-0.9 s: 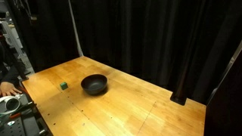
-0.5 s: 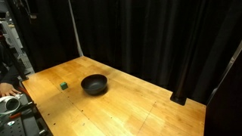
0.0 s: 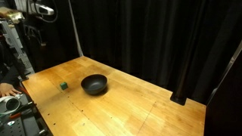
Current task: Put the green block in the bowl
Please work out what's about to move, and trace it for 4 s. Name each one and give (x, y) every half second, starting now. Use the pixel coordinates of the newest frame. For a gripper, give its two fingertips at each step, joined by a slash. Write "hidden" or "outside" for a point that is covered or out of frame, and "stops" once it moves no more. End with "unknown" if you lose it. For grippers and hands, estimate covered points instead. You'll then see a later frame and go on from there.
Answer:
green block: (64, 86) (64, 86) (64, 86) (64, 86) (64, 86) (66, 78) (74, 76) (85, 83) (96, 88)
gripper: (44, 50)/(35, 45) (55, 70)/(46, 66) (58, 84)/(50, 80) (66, 87)/(58, 83) (68, 88)/(63, 86) (67, 84)/(64, 83) (77, 69)/(74, 68) (89, 70)/(86, 70) (86, 66)/(79, 64)

